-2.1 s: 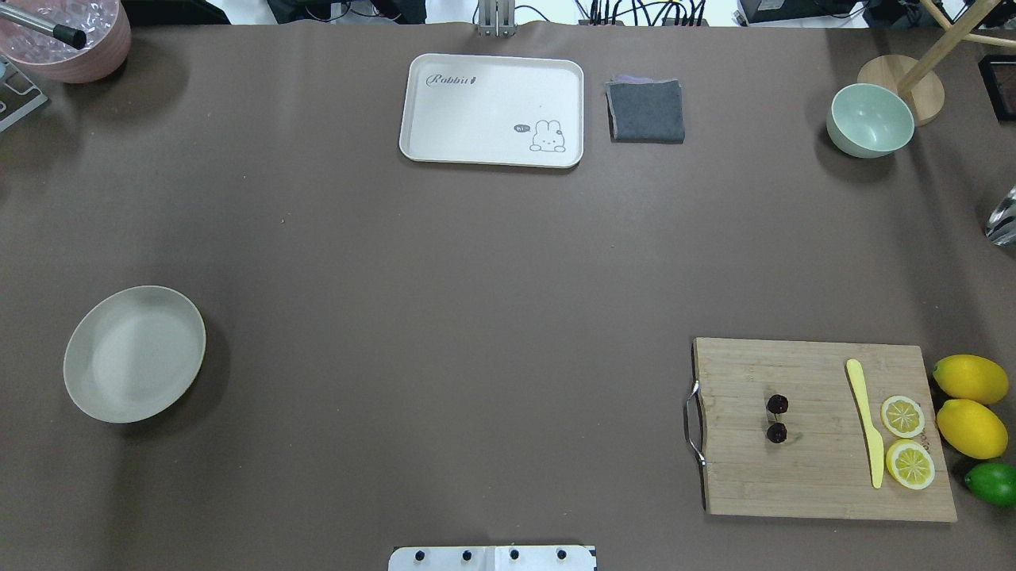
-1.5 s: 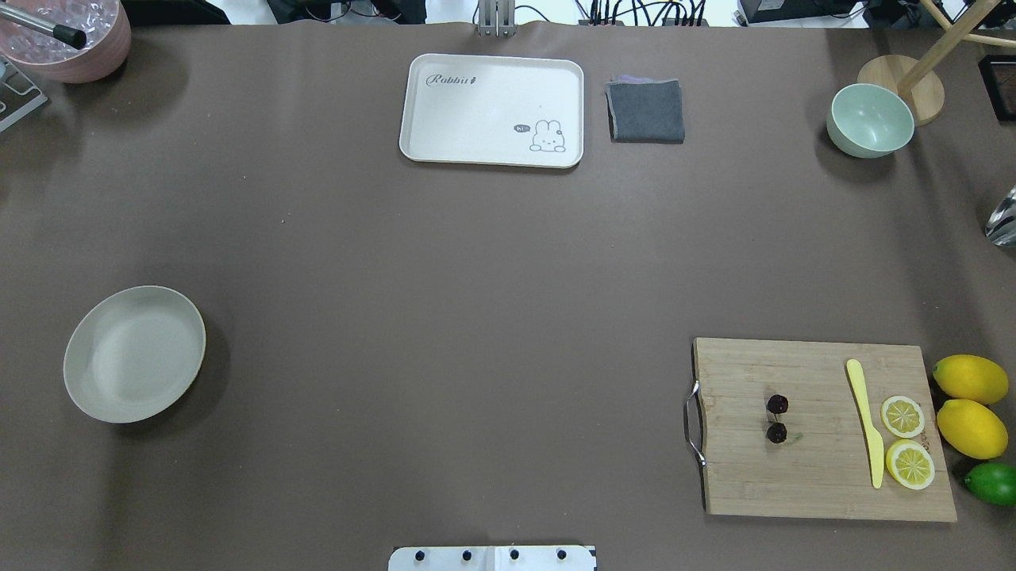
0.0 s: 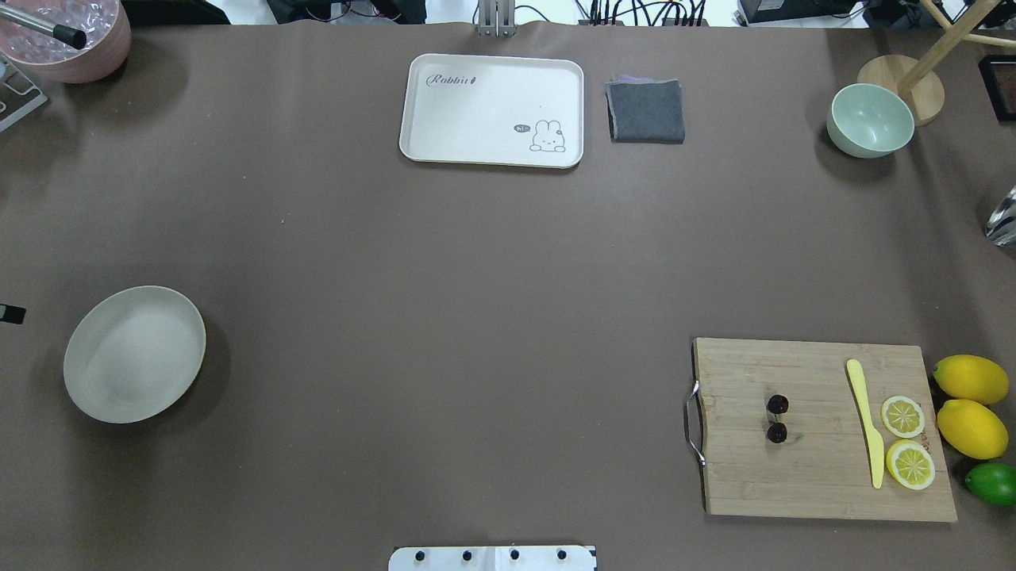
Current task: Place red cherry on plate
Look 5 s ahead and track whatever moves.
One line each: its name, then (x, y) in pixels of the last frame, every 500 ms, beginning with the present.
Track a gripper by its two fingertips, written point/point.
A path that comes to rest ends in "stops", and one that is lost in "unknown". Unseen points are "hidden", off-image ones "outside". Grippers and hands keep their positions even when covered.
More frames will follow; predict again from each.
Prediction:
round cream plate: (135, 354) (135, 354) (135, 354) (135, 354) (135, 354) (136, 361) (137, 347) (152, 269) (237, 208) (369, 229) (431, 276)
robot's left gripper: outside/(20, 316) (44, 326)/(79, 328) (73, 337)/(108, 340) (77, 340)/(107, 343) (80, 340)/(104, 344) (89, 347)/(90, 347) (87, 337)/(89, 337) (93, 264)/(94, 264) (179, 205)/(181, 204) (310, 227)/(313, 227) (371, 279)/(373, 279)

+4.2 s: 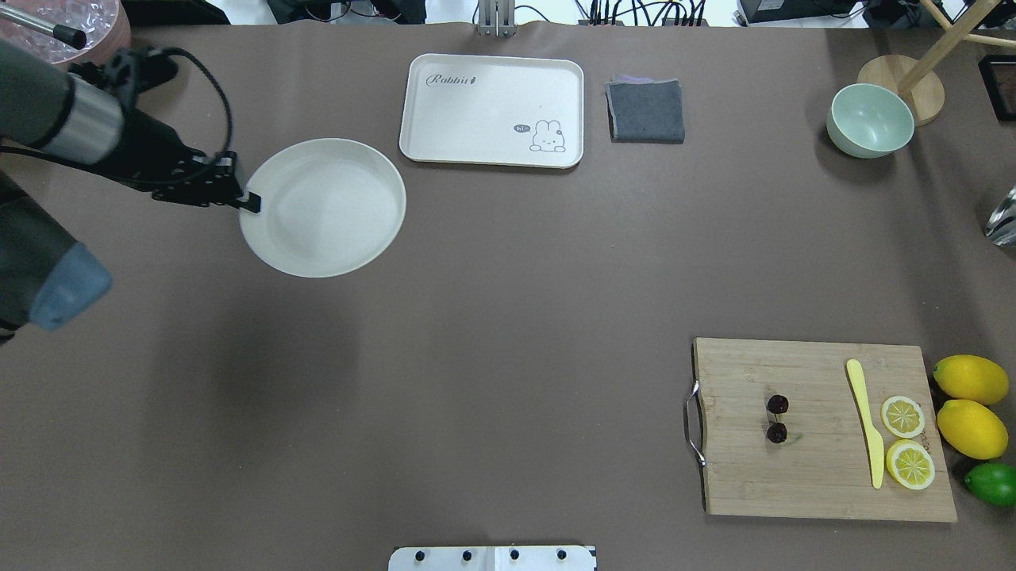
round cream plate: (322, 208) (407, 251) (453, 299) (474, 329) (479, 338) stops
robot's left gripper: (254, 207)/(256, 206) (345, 253)/(348, 252) (388, 298)/(391, 298) (410, 327)/(412, 327) (416, 337)/(419, 337) (413, 336)/(422, 335) (374, 315)/(423, 309) (200, 271)/(254, 265) outside outside outside

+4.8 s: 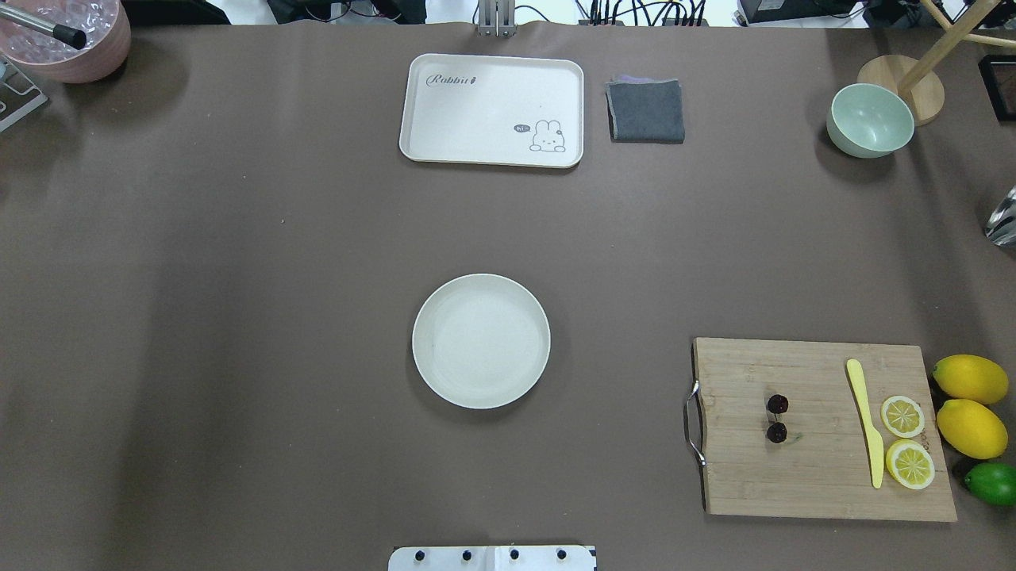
robot's right gripper: outside outside outside outside outside outside (912, 317)/(992, 314) (788, 359)/(863, 356) (764, 371)/(832, 368) (747, 390)/(808, 387) (766, 419)/(820, 417)

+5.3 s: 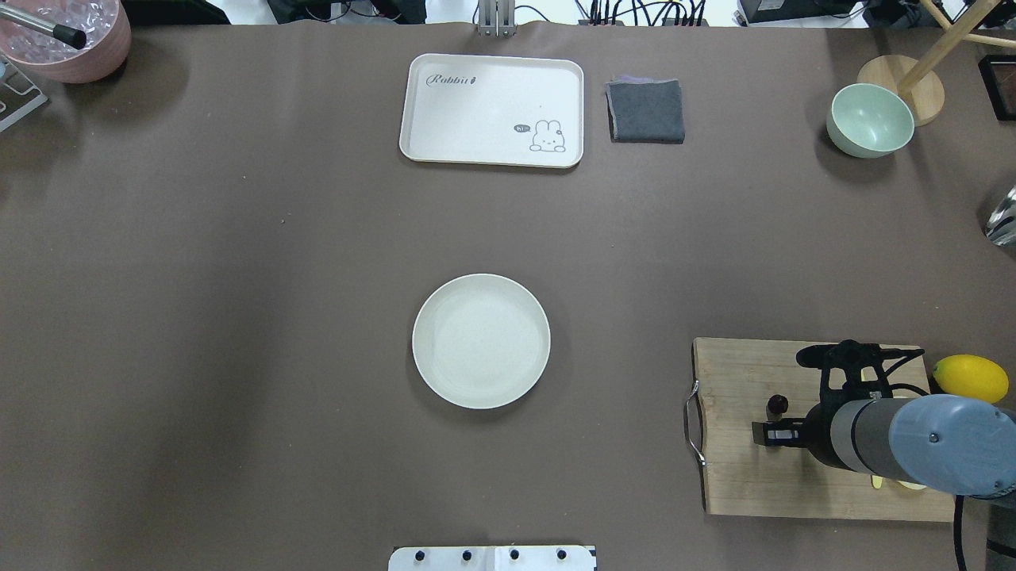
pair of dark red cherries: (778, 419) (777, 419) (776, 420) (797, 389) (833, 336) hidden hidden hidden hidden hidden hidden
robot's right gripper: (761, 430)/(811, 429) (764, 438)/(791, 438) (767, 442)/(778, 441) (794, 414)/(807, 414) (837, 348)/(853, 348) (805, 305)/(821, 305) (653, 280)/(669, 280) (534, 328)/(549, 328) (455, 358)/(469, 358) (435, 336)/(448, 336) (465, 316)/(475, 316)

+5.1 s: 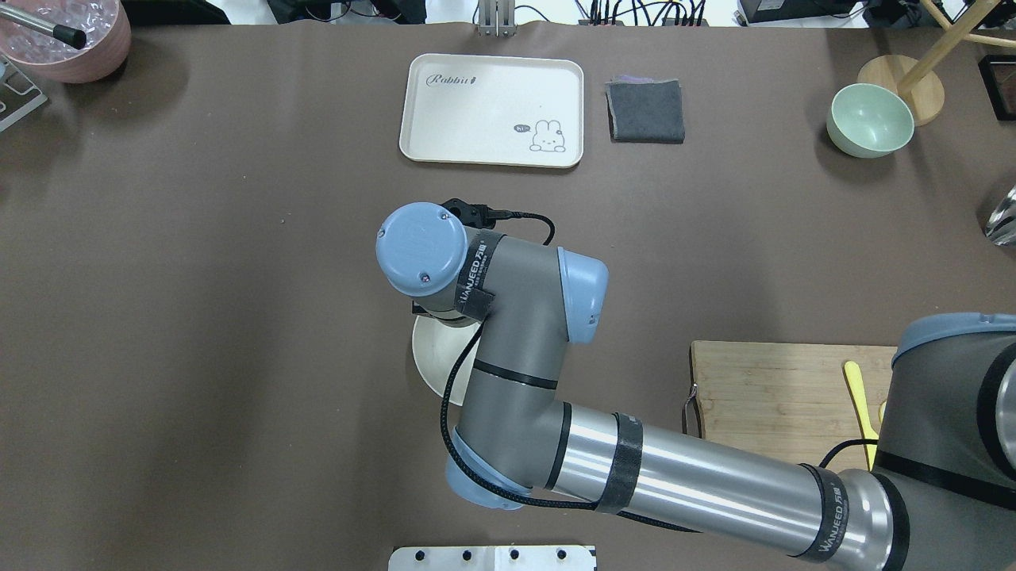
robot's right gripper: (469, 317)/(479, 317) (472, 333)/(482, 333) (468, 347)/(486, 346) (446, 348)/(496, 347) (458, 329)/(529, 328) (618, 262)/(695, 256) (840, 211)/(917, 192) outside outside outside outside

